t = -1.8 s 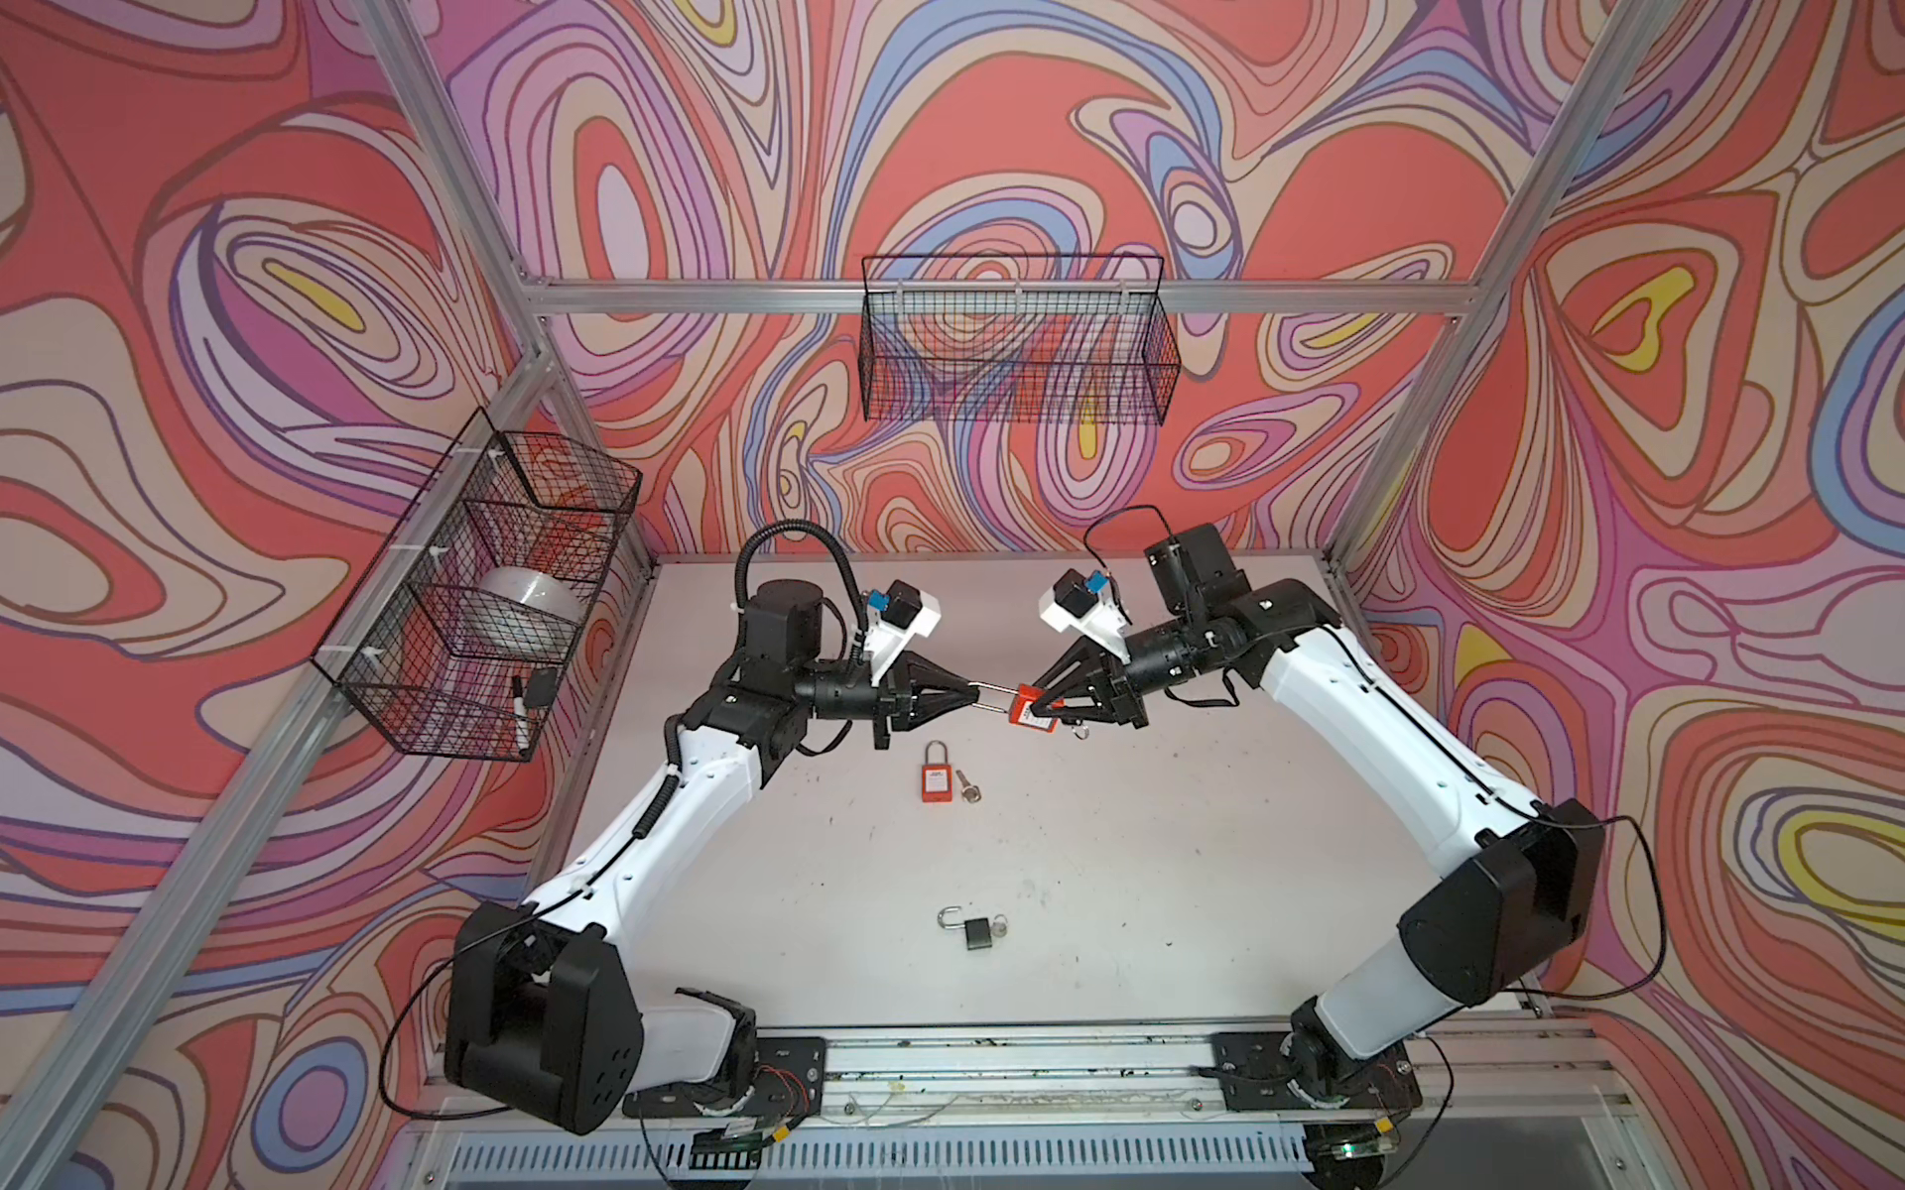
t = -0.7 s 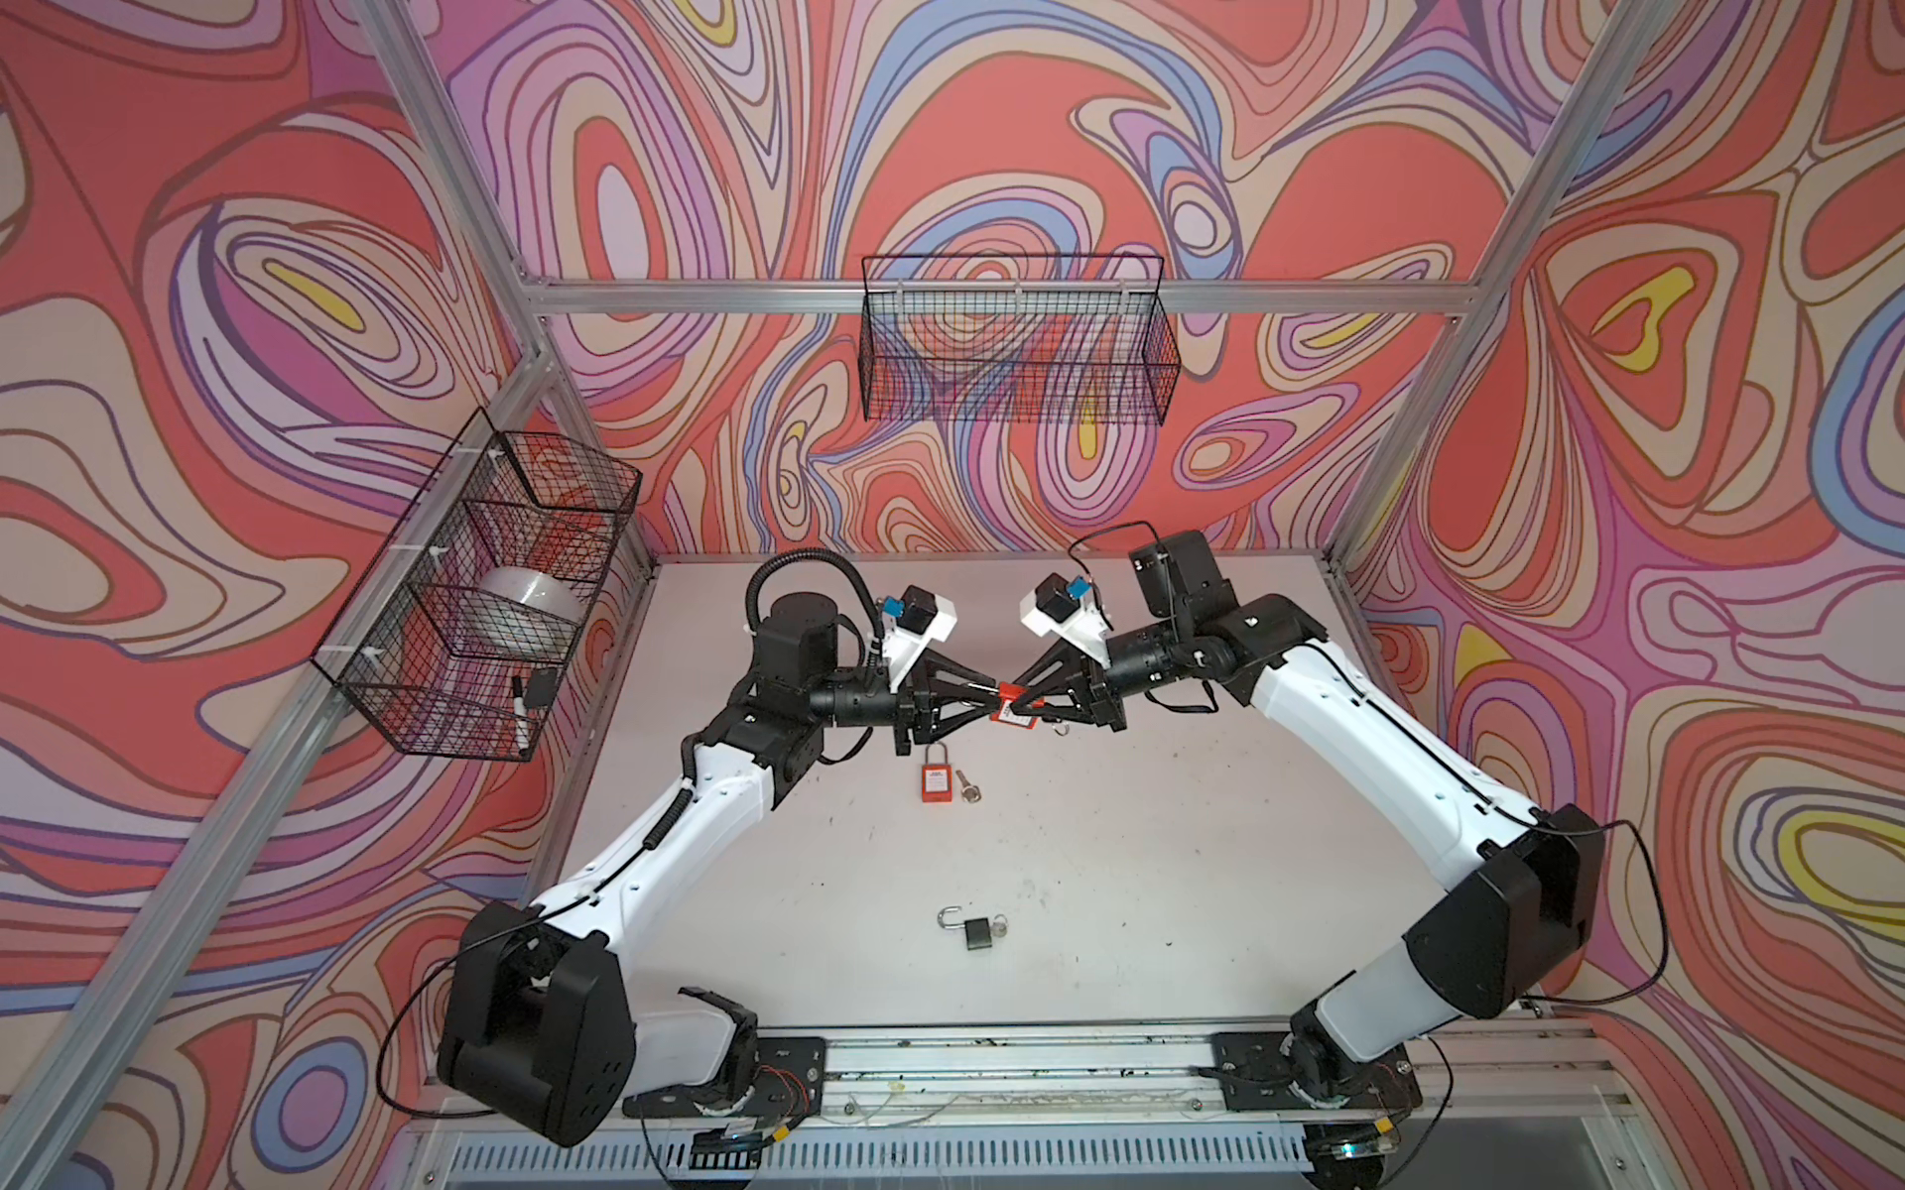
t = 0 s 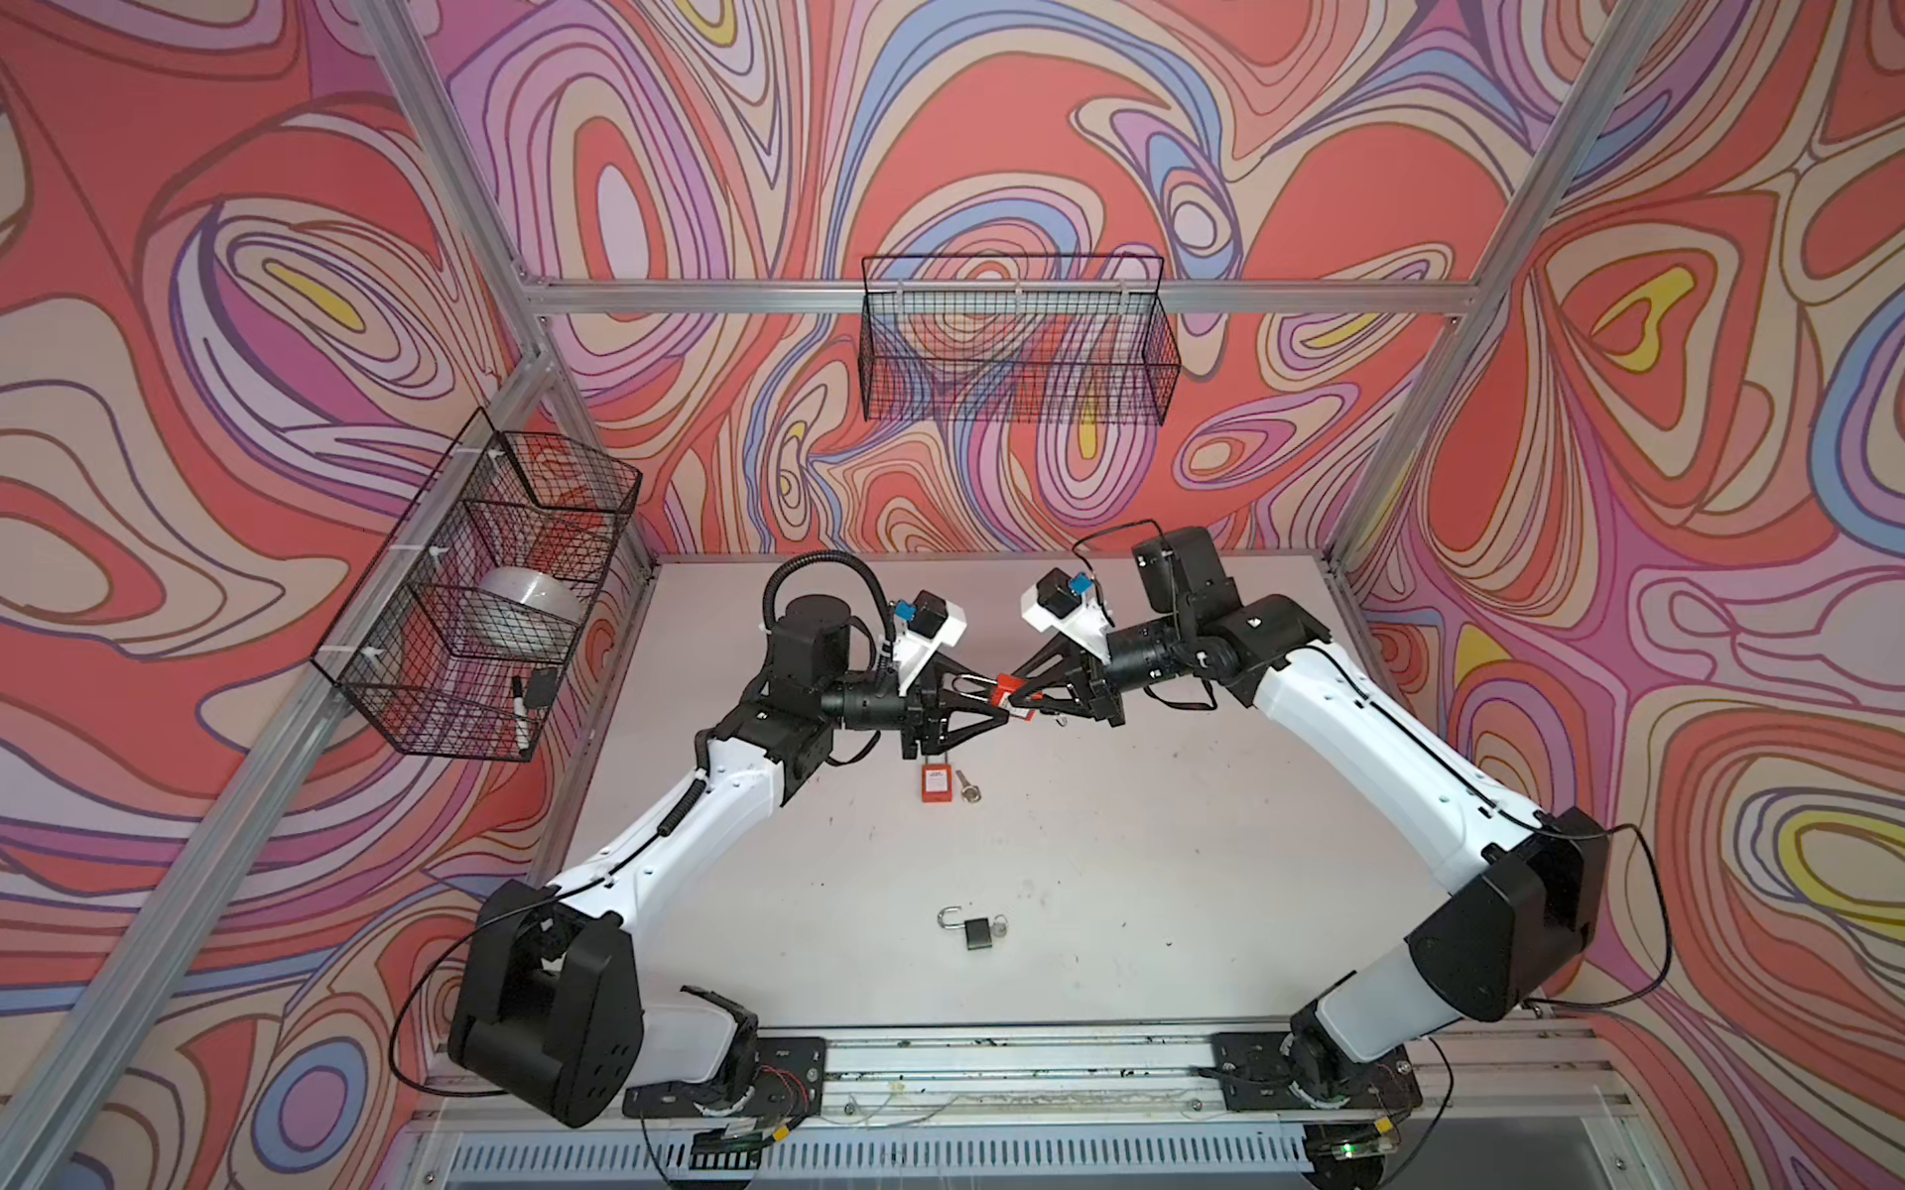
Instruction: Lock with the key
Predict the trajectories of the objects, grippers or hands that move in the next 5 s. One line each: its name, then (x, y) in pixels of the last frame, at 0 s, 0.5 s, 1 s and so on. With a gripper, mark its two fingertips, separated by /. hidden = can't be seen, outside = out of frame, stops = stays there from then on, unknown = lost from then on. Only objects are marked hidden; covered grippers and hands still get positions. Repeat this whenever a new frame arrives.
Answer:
robot's right gripper: (1011, 699)/(1011, 688) (1009, 703)/(1009, 692) (1030, 704)/(1038, 654) (1047, 705)/(1060, 657) (1044, 701)/(1060, 656) (1044, 701)/(1062, 658) (1050, 687)/(1058, 654) (1042, 691)/(1043, 680) (1045, 694)/(1045, 694) (1052, 703)/(1052, 703) (1061, 708)/(1061, 708)

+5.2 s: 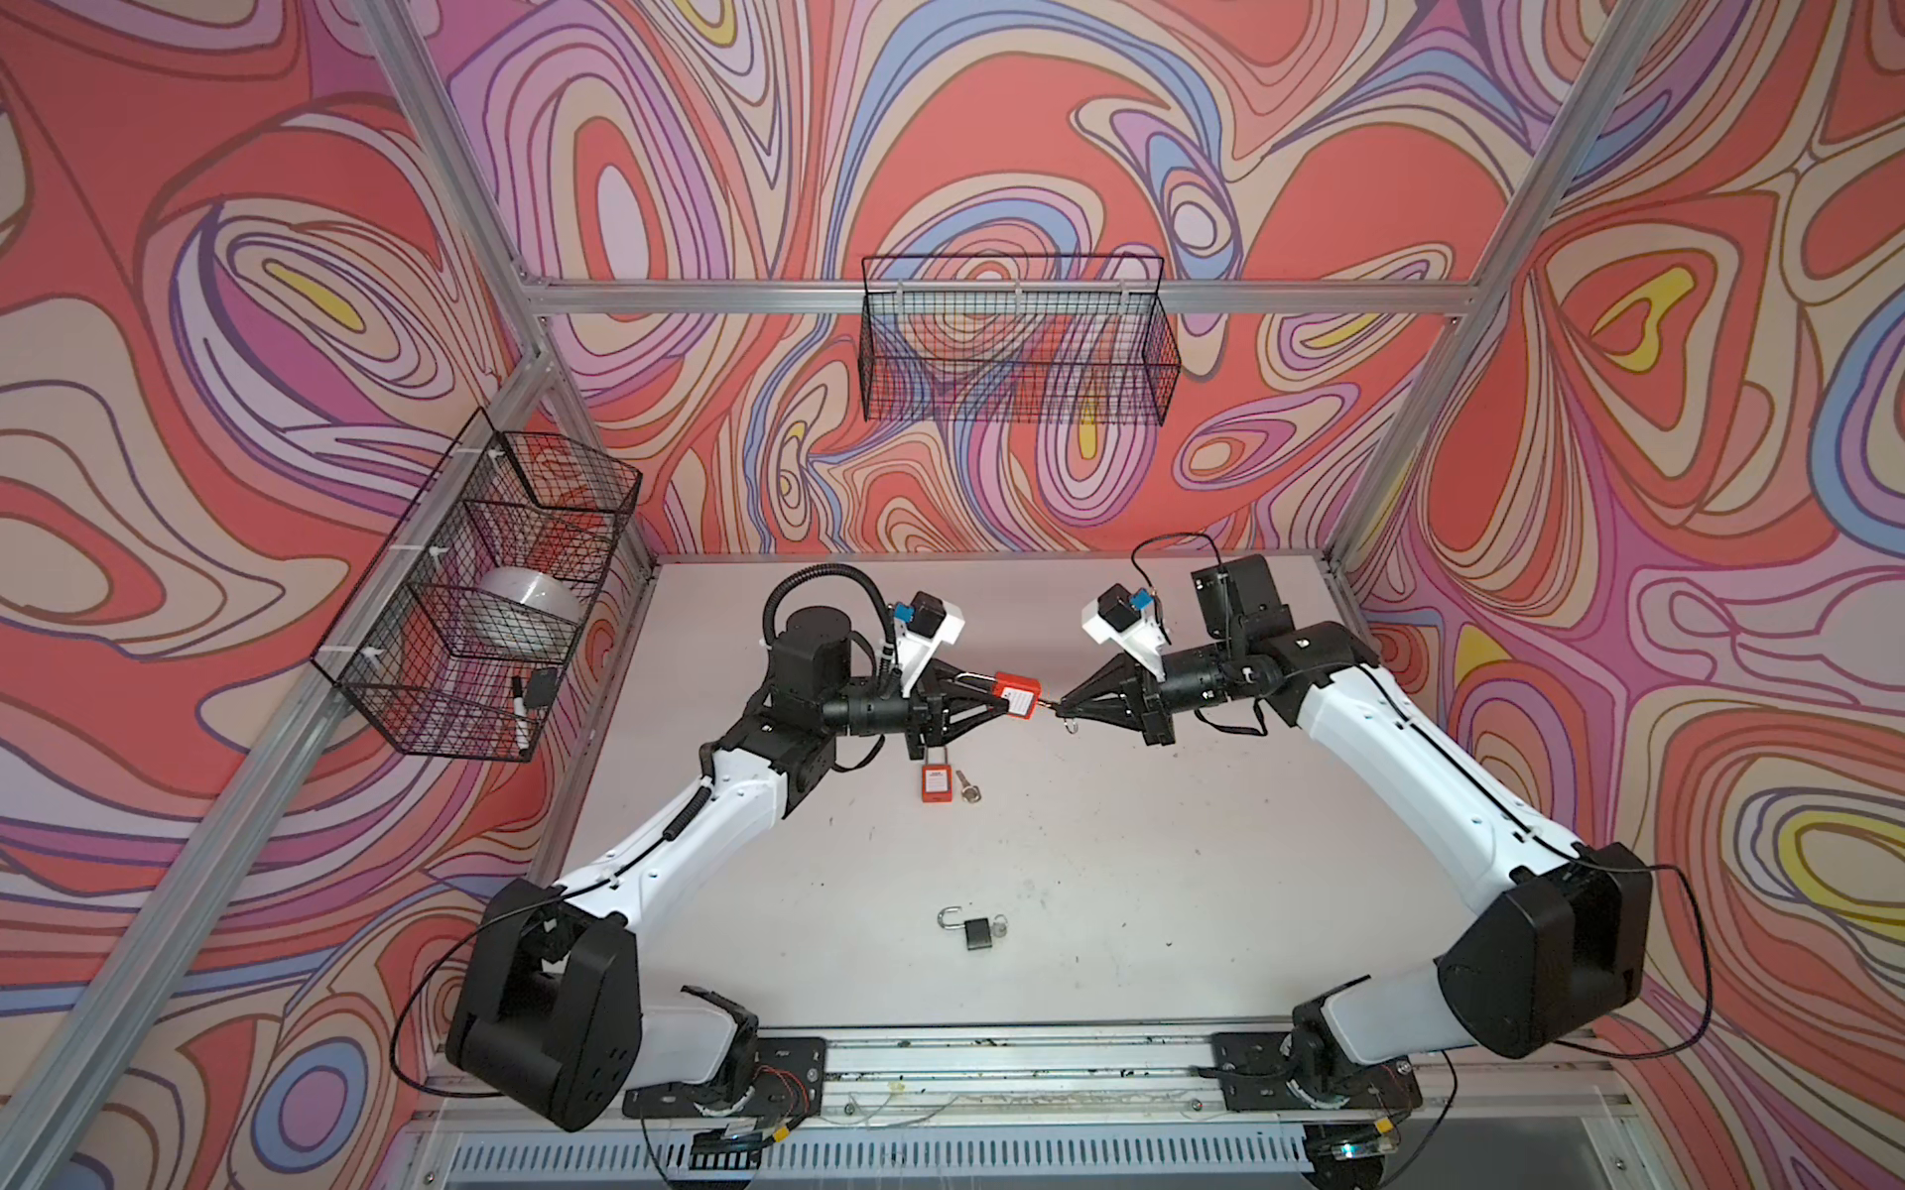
red padlock: (1006, 693) (983, 690) (991, 752) (1002, 781) stops
metal key with ring: (1063, 714) (1092, 706) (1115, 711) (1094, 728) (1087, 732) (1086, 734) (1086, 739) (1086, 749) (1068, 780) (1052, 791) (1034, 786)
robot's left gripper: (999, 692)/(1003, 702) (975, 680)/(981, 689) (985, 752)/(991, 760) (998, 782)/(1003, 790) (993, 787)/(998, 796) (997, 773)/(1006, 790) (995, 756)/(1012, 785) (995, 742)/(1013, 775) (997, 724)/(1020, 757) (981, 723)/(1012, 754) (974, 737)/(1008, 765)
robot's right gripper: (1067, 708)/(1067, 708) (1104, 706)/(1104, 706) (1124, 716)/(1124, 716) (1102, 731)/(1102, 731) (1096, 732)/(1096, 732) (1092, 735)/(1092, 735) (1092, 741)/(1092, 741) (1093, 752)/(1093, 752) (1071, 784)/(1071, 784) (1057, 791)/(1057, 791) (1037, 786)/(1037, 786)

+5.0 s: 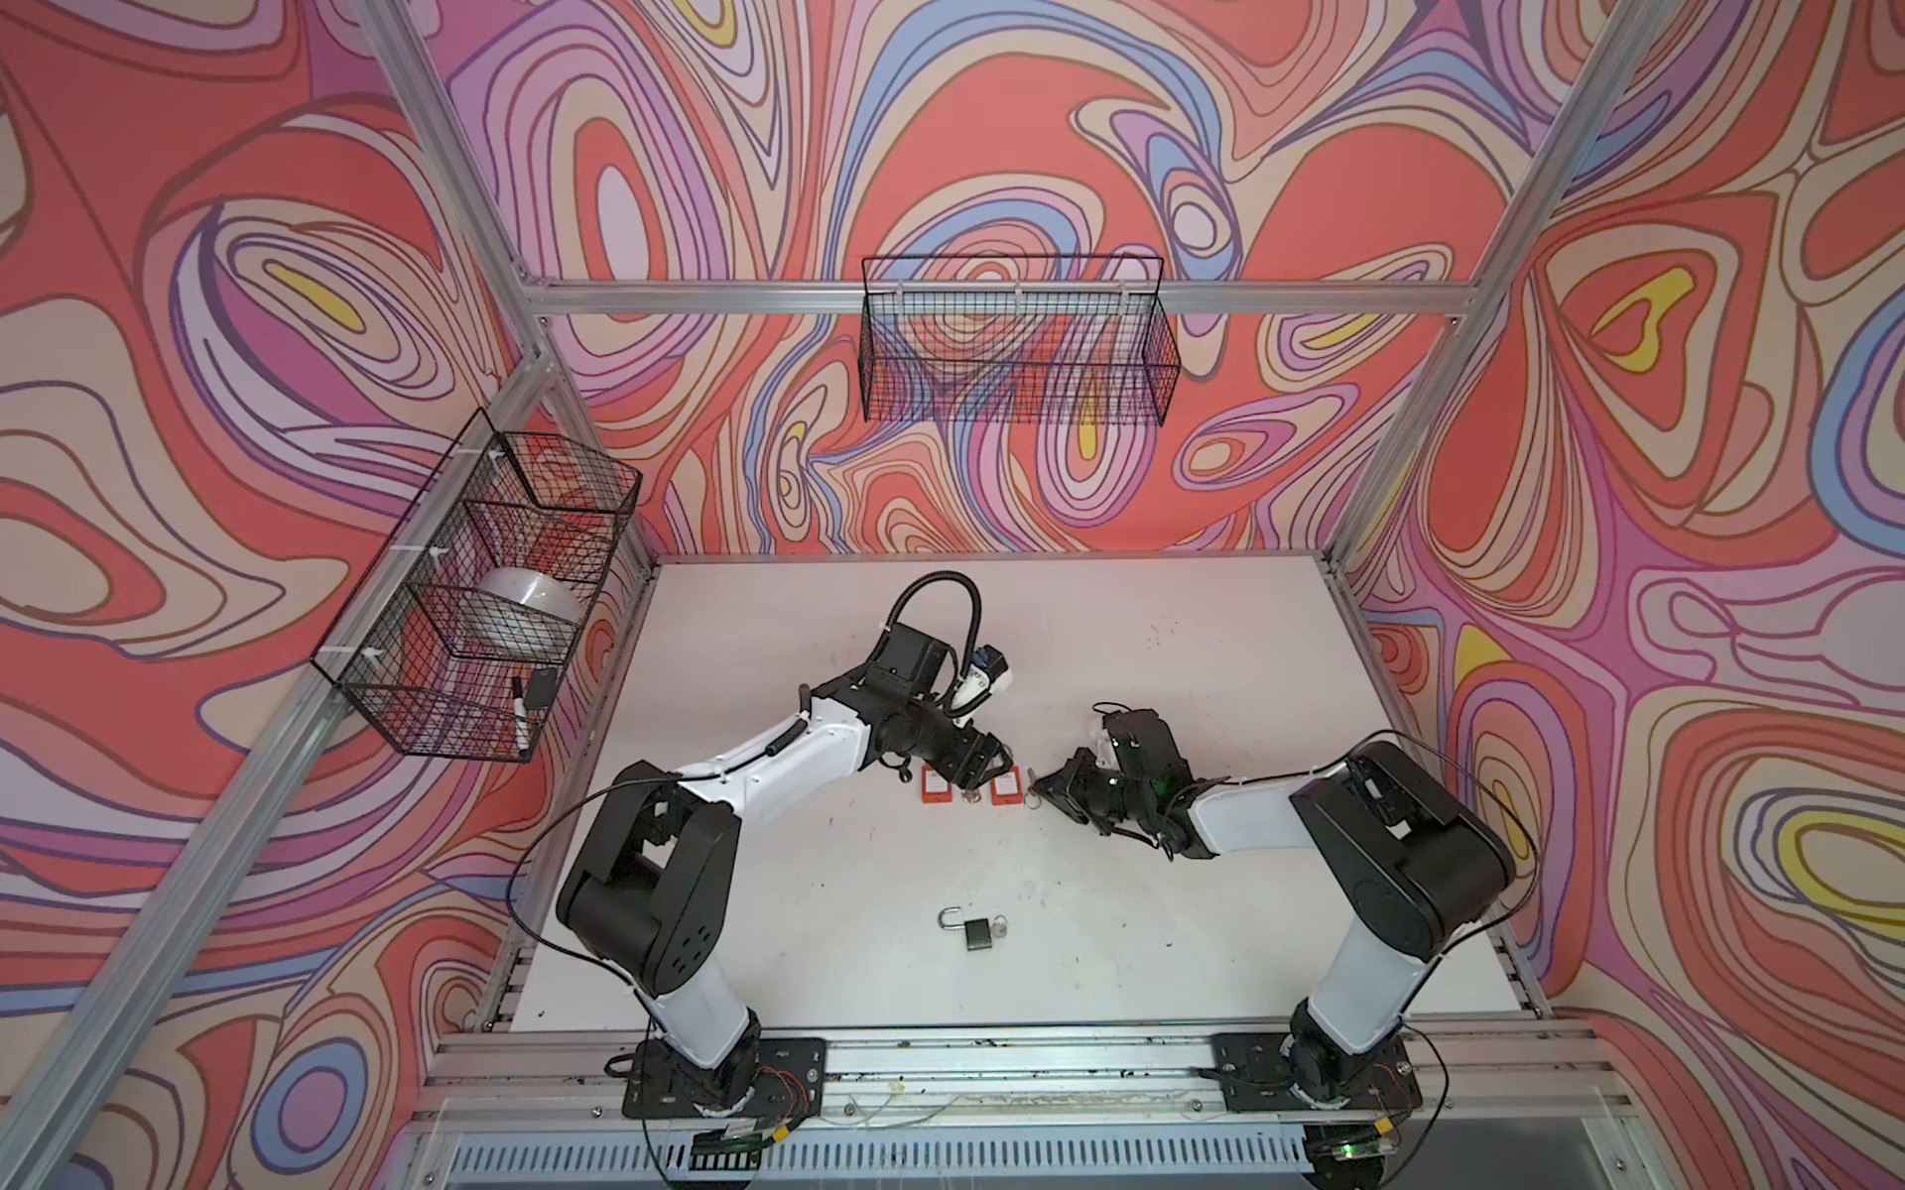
small black padlock: (970, 928) (970, 928) (970, 928) (970, 928) (970, 928) (970, 928) (978, 912) (1015, 832) (1028, 777) (1015, 744) (1007, 733)
robot's left gripper: (974, 737)/(1008, 765) (974, 733)/(1009, 760) (922, 715)/(961, 719) (898, 704)/(934, 696) (892, 706)/(928, 696) (891, 709)/(926, 698) (890, 714)/(926, 702) (901, 711)/(933, 699) (965, 719)/(988, 716) (999, 727)/(1016, 727) (1011, 738)/(1022, 738)
robot's right gripper: (1036, 786)/(1036, 786) (1032, 771)/(1051, 789) (1030, 766)/(1065, 765) (995, 883)/(1009, 836) (983, 949)/(980, 898) (984, 956)/(979, 919) (980, 936)/(978, 914) (1013, 838)/(1018, 817) (1025, 783)/(1032, 763) (1015, 756)/(1022, 737) (1010, 749)/(1017, 729)

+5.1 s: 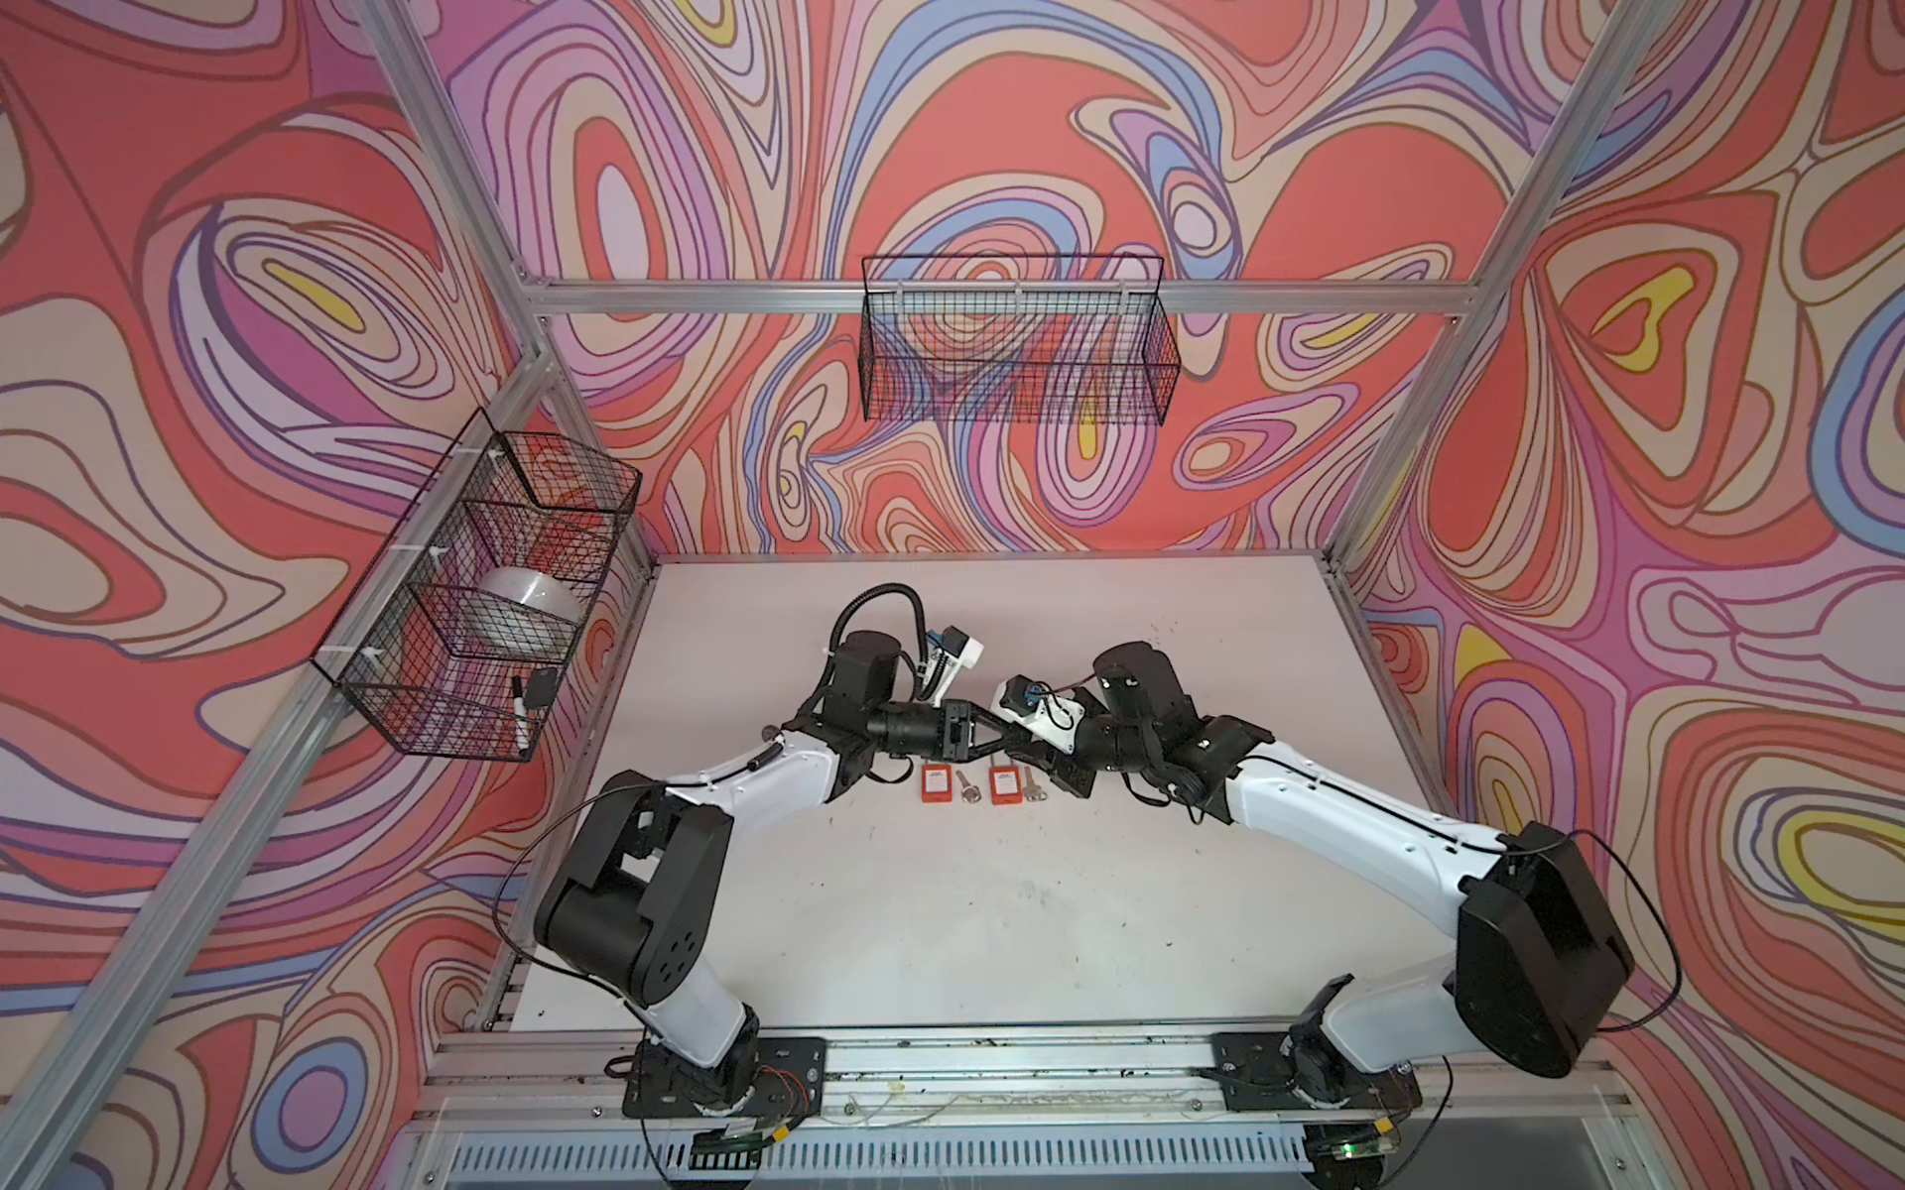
small black padlock: (1006, 732) (1006, 732) (1023, 676) (1027, 658) (1027, 657) (1022, 654) stops
robot's left gripper: (1014, 738)/(1022, 738) (1017, 736)/(1020, 736) (1029, 679)/(1031, 680) (1031, 662)/(1032, 662) (1031, 661)/(1032, 662) (1030, 658)/(1031, 658) (1026, 654)/(1027, 654) (1009, 643)/(1014, 647) (973, 642)/(981, 646) stops
robot's right gripper: (1010, 749)/(1017, 729) (1008, 754)/(1019, 722) (1064, 678)/(1087, 654) (1057, 642)/(1066, 640) (1046, 643)/(1048, 644) (1041, 656)/(1044, 657) (1029, 663)/(1030, 663) stops

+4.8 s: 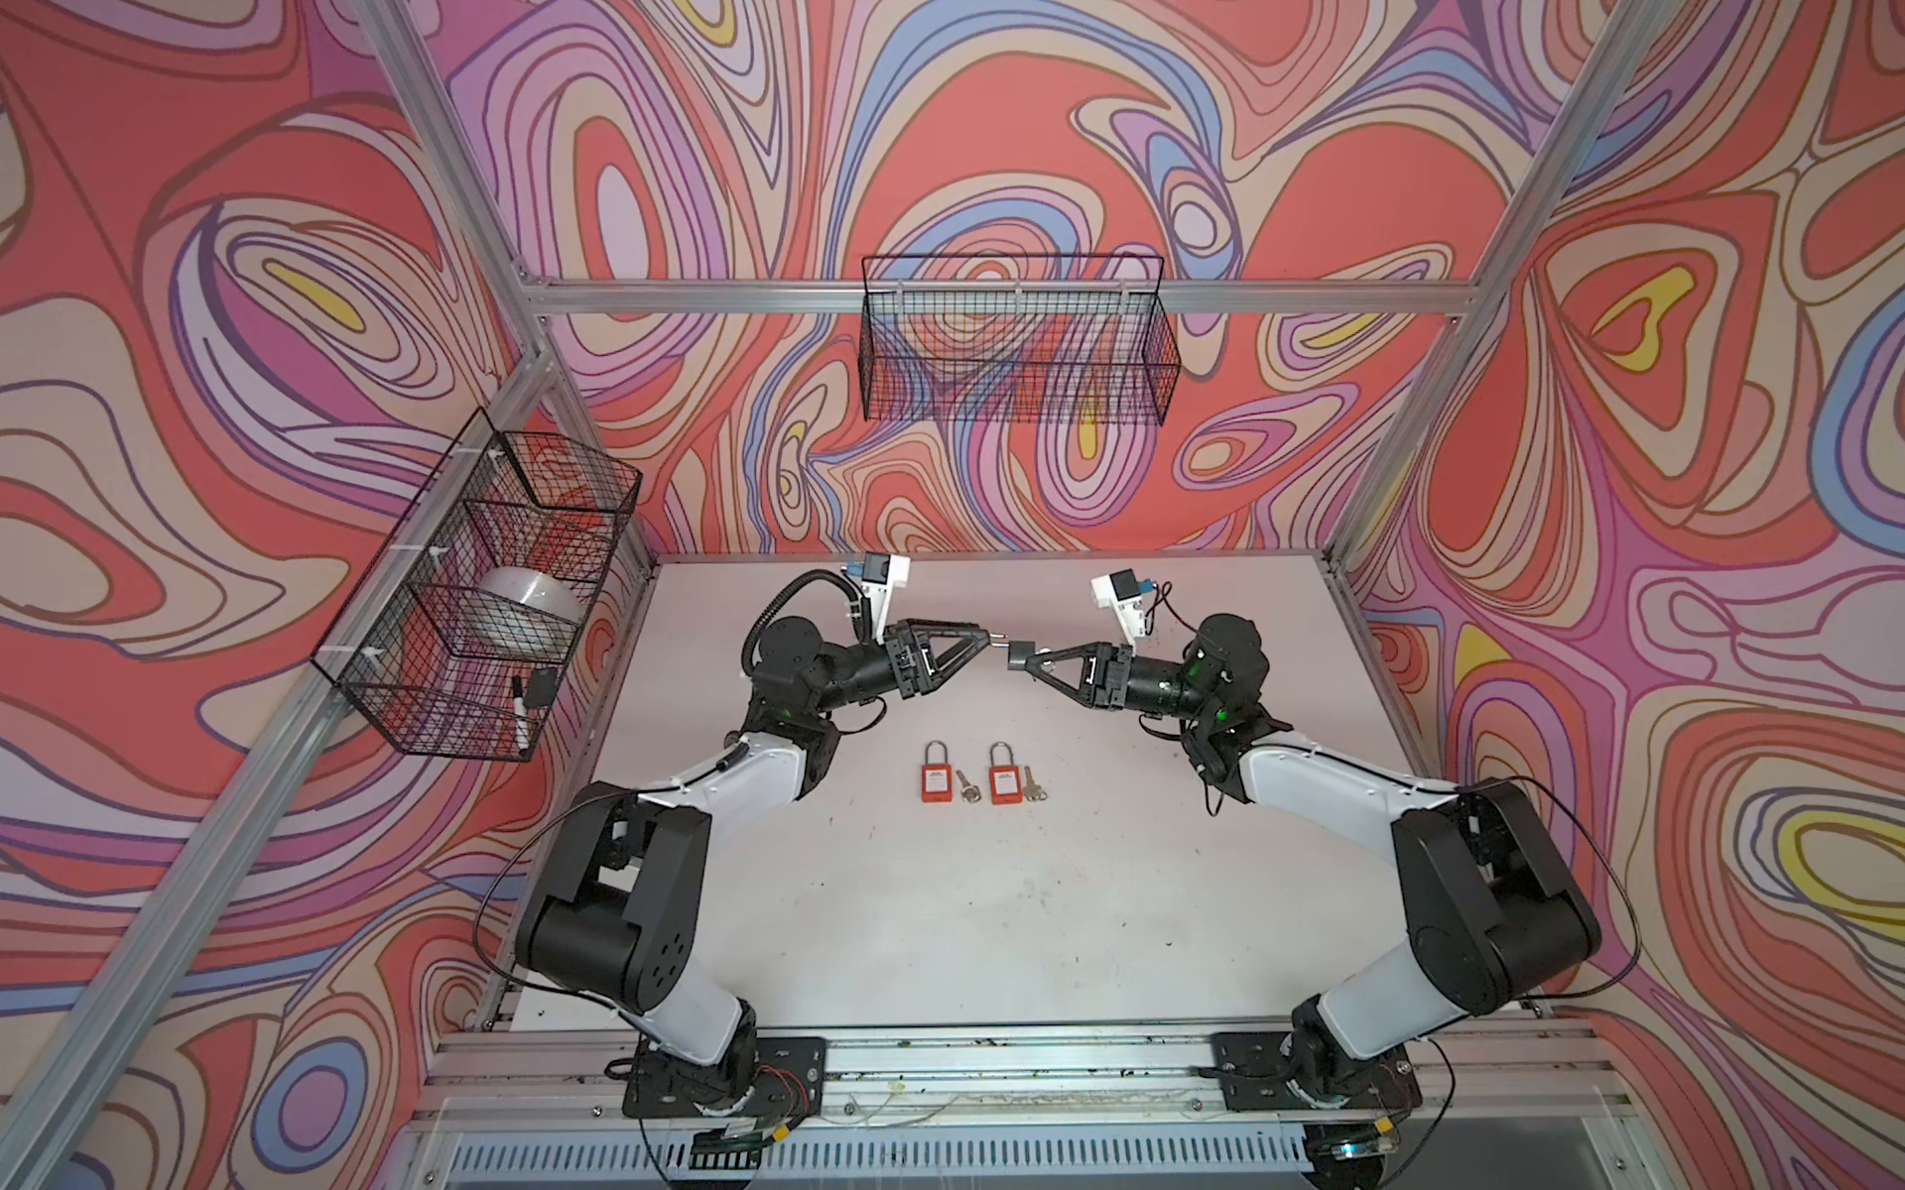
small silver key: (1039, 660) (1039, 656) (1039, 654) (1037, 652) (1034, 654) (1033, 652) (1038, 654) (1036, 663) (1034, 683) (1033, 699) (1033, 699)
robot's left gripper: (980, 631)/(988, 638) (986, 635)/(992, 640) (990, 641)/(991, 642) (993, 634)/(994, 634) (992, 628)/(993, 628) (991, 623)/(991, 623) (1000, 622)/(1001, 622) (1019, 620)/(1020, 620) (999, 634)/(1000, 634) (1000, 649)/(1000, 650) (999, 649)/(999, 649)

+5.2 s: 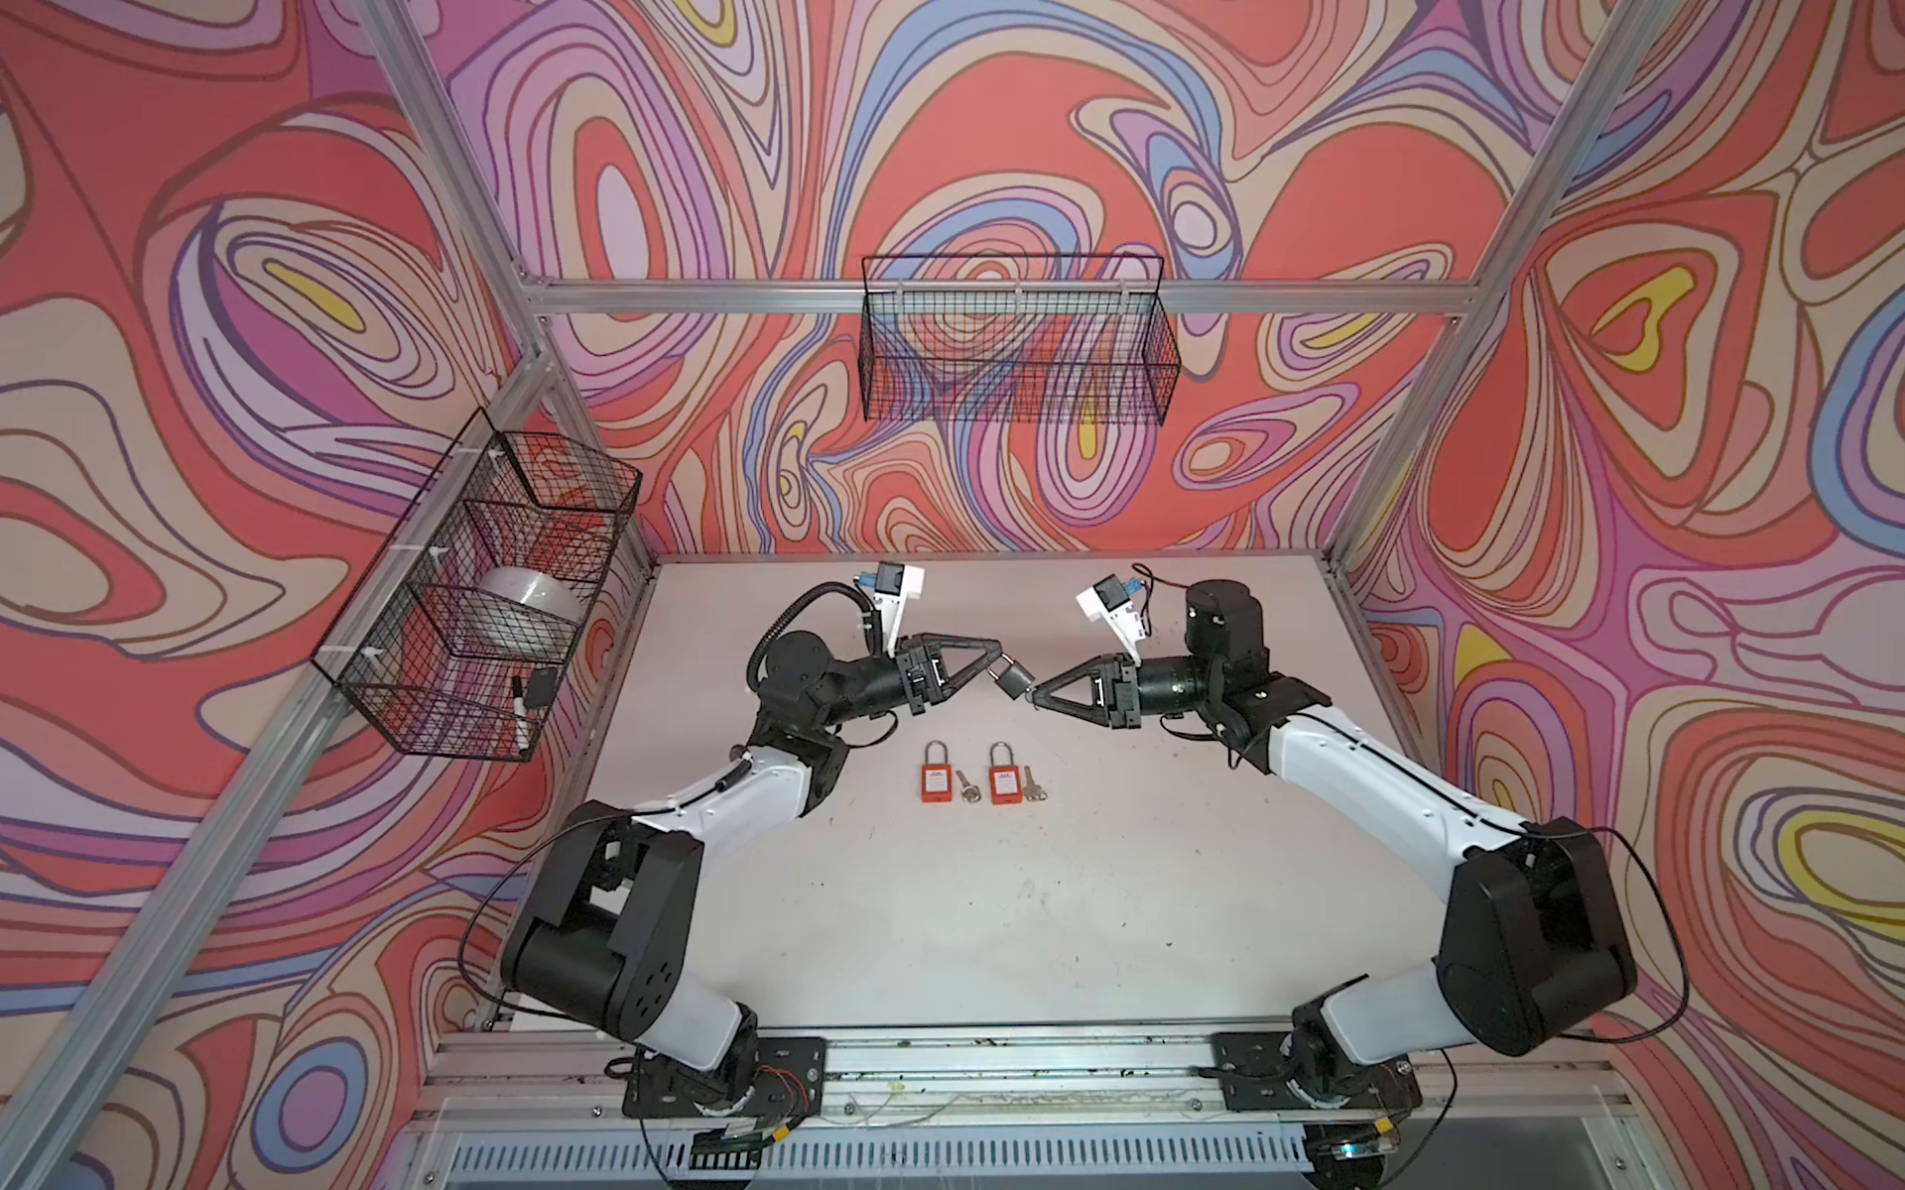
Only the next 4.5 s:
small black padlock: (1012, 675) (1012, 675) (1011, 675) (1006, 671) (1013, 682) (1048, 733) (1071, 770) stops
small silver key: (1033, 699) (1033, 696) (1033, 698) (1037, 703) (1067, 715) (1106, 751) (1122, 783) (1121, 790) stops
robot's left gripper: (999, 649)/(999, 649) (999, 648)/(999, 648) (998, 649)/(999, 649) (990, 642)/(991, 643) (988, 653)/(989, 653) (1059, 711)/(1060, 711) (1086, 748)/(1087, 748) (1083, 765)/(1084, 765) stops
robot's right gripper: (1035, 696)/(1035, 694) (1034, 688)/(1034, 688) (1034, 691)/(1034, 691) (1039, 699)/(1039, 699) (1078, 704)/(1078, 704) (1114, 765)/(1114, 765) (1136, 795)/(1136, 795) (1133, 804)/(1133, 804) stops

